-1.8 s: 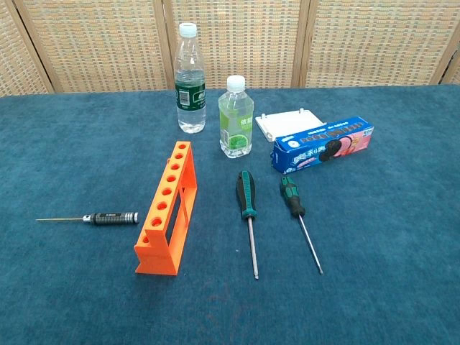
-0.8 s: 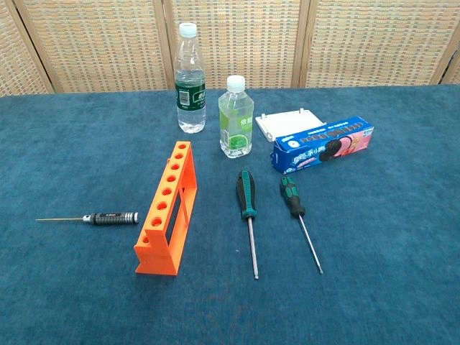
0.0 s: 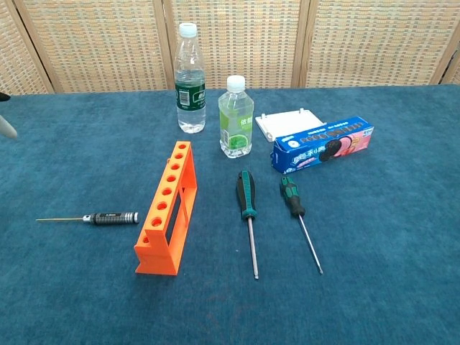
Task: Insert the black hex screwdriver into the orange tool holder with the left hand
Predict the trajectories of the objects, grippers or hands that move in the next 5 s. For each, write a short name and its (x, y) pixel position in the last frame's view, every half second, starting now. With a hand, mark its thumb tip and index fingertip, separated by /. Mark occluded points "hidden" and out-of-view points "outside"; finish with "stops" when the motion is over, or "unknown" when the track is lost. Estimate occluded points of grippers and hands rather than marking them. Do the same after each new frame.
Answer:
black hex screwdriver: (101, 218) (101, 218) (101, 218) (101, 218) (101, 218) (101, 218) (102, 215) (101, 197) (91, 137) (106, 91) (150, 84)
left robot hand: (0, 173)/(15, 136) (69, 195)/(87, 157) (110, 213)/(121, 185) (114, 216)/(123, 193) (117, 221)/(125, 200) (123, 225)/(130, 206) (130, 221)/(135, 204) (127, 196)/(128, 183) (107, 124)/(105, 109) (112, 62)/(108, 48) (153, 47)/(147, 32)

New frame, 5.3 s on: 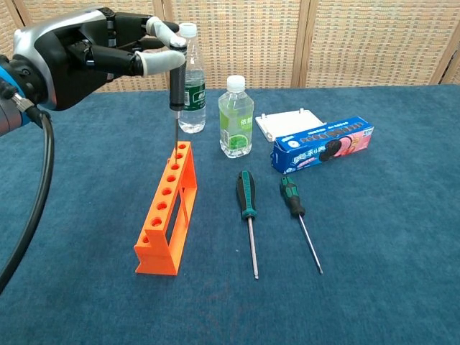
black hex screwdriver: (177, 93) (177, 101) (174, 113) (170, 126) (168, 138) (170, 149) (172, 152) (174, 155) (175, 152) (175, 157) (179, 156)
left robot hand: (183, 58)/(179, 43) (186, 68)/(181, 53) (180, 80)/(175, 66) (172, 95)/(167, 81) (167, 109)/(164, 96) (169, 121)/(165, 109) (172, 126)/(169, 113) (176, 127)/(172, 115) (178, 127)/(175, 114) (178, 131)/(175, 118) (179, 132)/(176, 119)

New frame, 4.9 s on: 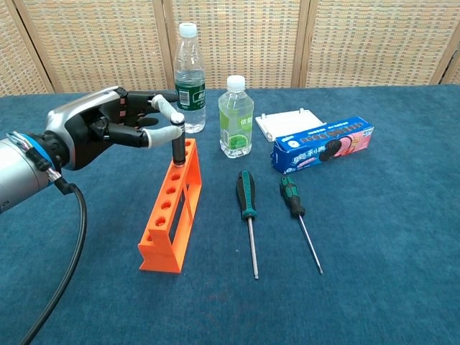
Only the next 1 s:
left robot hand: (180, 131)/(177, 118) (172, 137)/(169, 127) (171, 137)/(174, 121)

